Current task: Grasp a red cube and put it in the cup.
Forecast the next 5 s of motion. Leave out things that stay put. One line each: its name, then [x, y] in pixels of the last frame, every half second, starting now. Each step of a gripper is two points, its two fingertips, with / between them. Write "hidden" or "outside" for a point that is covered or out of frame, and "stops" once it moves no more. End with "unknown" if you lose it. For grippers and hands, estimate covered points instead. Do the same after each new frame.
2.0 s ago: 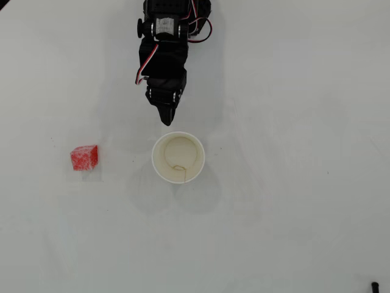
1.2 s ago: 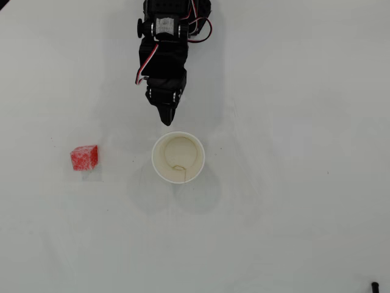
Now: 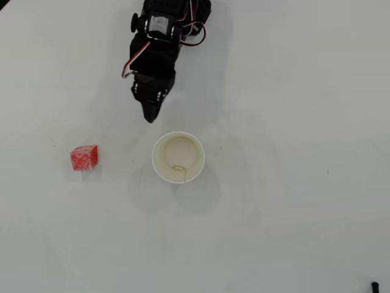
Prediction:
black robot gripper: [149, 121]/[151, 122] [113, 117]/[114, 119] [101, 114]/[107, 117] [98, 121]/[105, 124] [88, 136]/[101, 142] [82, 140]/[111, 152] [76, 144]/[122, 162] [66, 147]/[119, 168] [62, 150]/[115, 170] [65, 147]/[117, 167] [66, 151]/[119, 171]

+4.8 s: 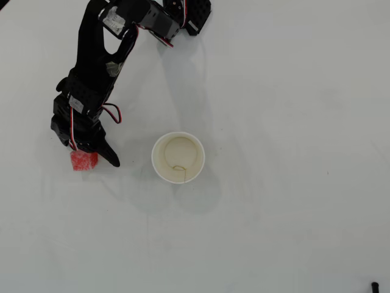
red cube: [84, 157] [84, 157] [84, 157] [81, 156] [77, 154] [77, 155] [88, 162] [102, 162] [115, 158] [129, 154] [140, 156]
black robot gripper: [66, 146]/[118, 166] [65, 159]/[119, 178] [67, 161]/[121, 179] [66, 158]/[108, 174] [64, 155]/[95, 169] [65, 156]/[86, 168] [76, 165]/[99, 177] [90, 166]/[114, 179] [103, 166]/[127, 176] [116, 165]/[141, 173] [127, 169]/[153, 176]

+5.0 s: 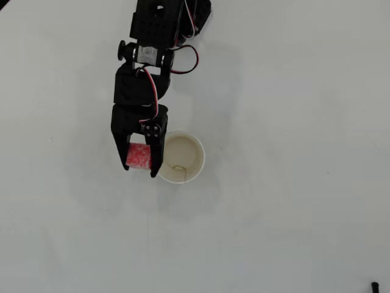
red cube: [140, 156] [155, 155] [161, 151] [170, 154] [177, 155] [183, 153] stops
black robot gripper: [127, 169]/[153, 176] [143, 170]/[170, 175] [149, 166]/[176, 170] [150, 165]/[184, 169] [144, 163]/[184, 168] [131, 156]/[166, 163] [116, 136]/[123, 142] [128, 125]/[127, 127] [146, 115]/[145, 117] [151, 105]/[152, 107] [149, 109]/[150, 111]

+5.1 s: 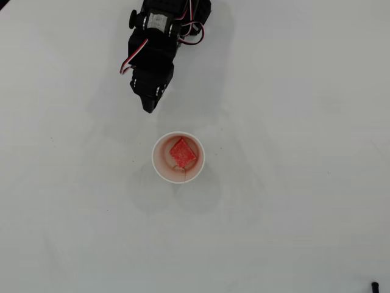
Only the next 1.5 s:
black robot gripper: [149, 110]/[150, 112] [149, 114]/[150, 116] [149, 118]/[150, 120] [149, 121]/[150, 122]

